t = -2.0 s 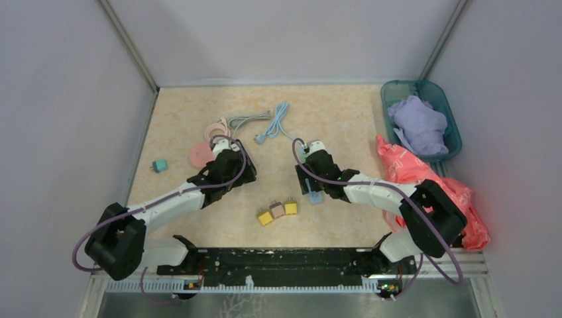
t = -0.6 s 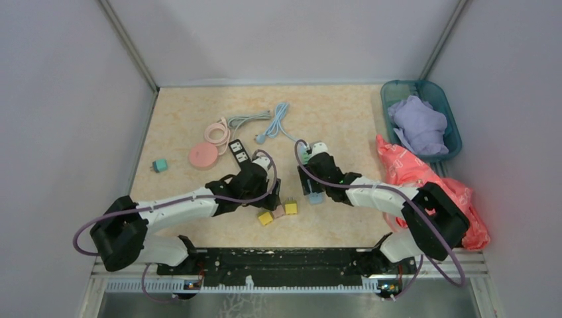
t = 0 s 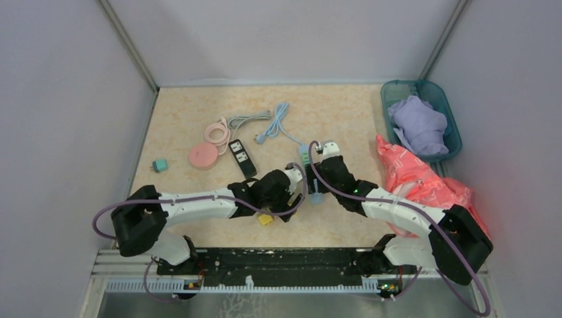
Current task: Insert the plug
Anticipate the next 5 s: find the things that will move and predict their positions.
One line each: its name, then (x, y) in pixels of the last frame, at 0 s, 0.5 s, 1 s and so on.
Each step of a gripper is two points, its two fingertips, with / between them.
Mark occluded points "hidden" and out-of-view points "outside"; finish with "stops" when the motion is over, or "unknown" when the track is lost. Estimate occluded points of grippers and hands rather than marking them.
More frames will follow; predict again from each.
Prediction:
yellow plug adapter: (291, 207) hidden hidden (290, 206) (290, 206) hidden hidden hidden hidden (285, 175) (289, 172)
robot's left gripper: (279, 195)/(295, 210) (286, 197)/(299, 213) (289, 195)/(298, 206) (292, 190)/(303, 201) (269, 186)/(285, 197) (281, 191)/(296, 204) (272, 184)/(286, 192) (271, 179)/(285, 181) (276, 177)/(288, 172) (280, 174)/(289, 166) (285, 173)/(292, 163)
robot's right gripper: (307, 180)/(327, 175) (310, 182)/(329, 177) (312, 180)/(332, 175) (312, 171)/(332, 169) (320, 174)/(341, 172) (330, 171)/(352, 172) (327, 171)/(348, 171) (314, 174)/(334, 172) (297, 177)/(315, 172) (288, 174)/(305, 168) (285, 170)/(300, 165)

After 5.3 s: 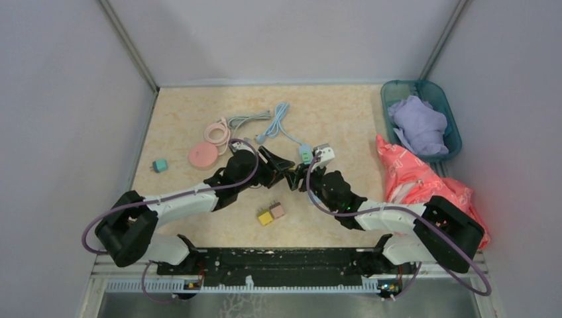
yellow plug adapter: (292, 170) hidden (309, 173) stops
robot's left gripper: (286, 173)/(293, 163) (287, 175)/(295, 163) (283, 177)/(295, 166) (284, 187)/(297, 181) (293, 191)/(303, 186) (298, 194)/(305, 189) (301, 196)/(307, 192) (306, 195)/(309, 192) stops
robot's right gripper: (284, 170)/(297, 165) (288, 169)/(294, 167) (301, 173)/(307, 171) (311, 180)/(317, 178) stops

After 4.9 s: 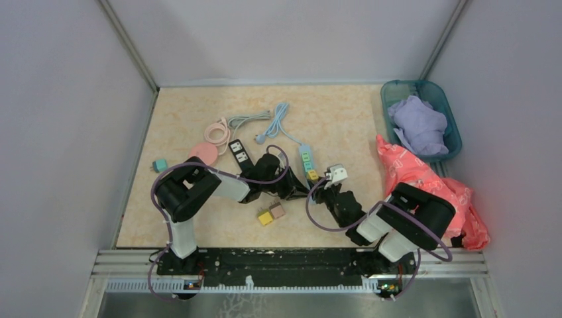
robot's right gripper: (310, 178)/(316, 176) (309, 177)/(315, 175) (310, 178)/(316, 177) (309, 179)/(315, 178) (309, 180)/(315, 180) (307, 182)/(314, 181) (306, 185)/(317, 182) (297, 180)/(314, 176) (302, 174)/(315, 172) stops

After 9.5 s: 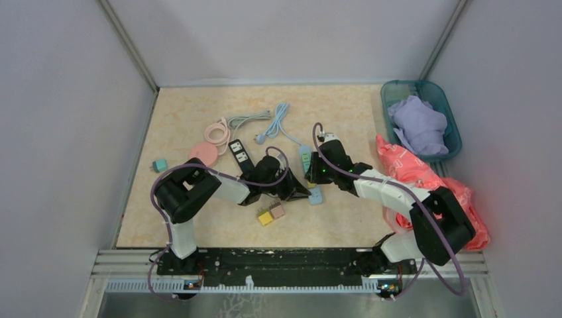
light blue power strip: (310, 174) (311, 175) (311, 175) (311, 175) (311, 175) (311, 175) (311, 175) (310, 175) (316, 172) (325, 165) (341, 151)
robot's left gripper: (309, 196)/(310, 194) (309, 196)/(310, 194) (309, 196)/(311, 194) (309, 196)/(311, 194) (309, 196)/(311, 195) (309, 196)/(311, 194) (307, 198)/(312, 195) (284, 197)/(297, 191) (251, 184)/(269, 175) (229, 180)/(247, 169) (230, 172)/(250, 162)
robot's right gripper: (308, 178)/(314, 178) (308, 178)/(313, 177) (309, 183)/(319, 181) (308, 179)/(315, 177) (308, 180)/(314, 178) (309, 180)/(315, 178) (304, 178)/(319, 175) (309, 191)/(326, 186) (308, 191)/(321, 188) (324, 177)/(335, 176) (339, 161)/(349, 163)

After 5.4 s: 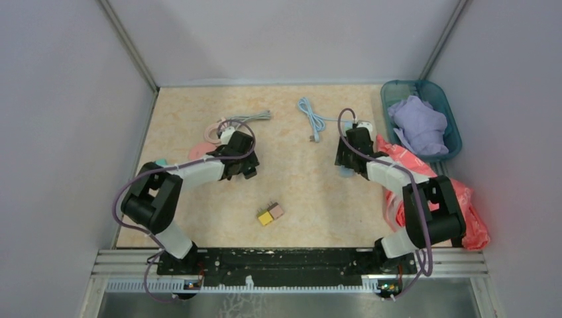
pink plug adapter: (276, 211) (276, 211) (276, 211) (276, 211) (276, 211) (276, 211) hidden hidden (270, 185) (272, 183) (276, 183)
black power strip: (242, 158) (248, 158) (286, 173) (300, 182) stops
robot's left gripper: (234, 168)/(252, 161) (246, 166)/(258, 162) (283, 180)/(295, 178) (291, 191)/(307, 190) (273, 193)/(291, 195) (265, 198)/(283, 204) (269, 203)/(284, 210) (265, 197)/(280, 201) (269, 187)/(282, 185) (273, 184)/(283, 182) (278, 184)/(287, 181)
robot's right gripper: (340, 159)/(356, 161) (327, 159)/(346, 159) (323, 166)/(341, 164) (322, 169)/(340, 167) (321, 172)/(338, 170) (318, 175)/(335, 172) (316, 175)/(333, 172) (313, 175)/(329, 171) (295, 181)/(309, 171) (287, 188)/(295, 170) (280, 194)/(284, 177)

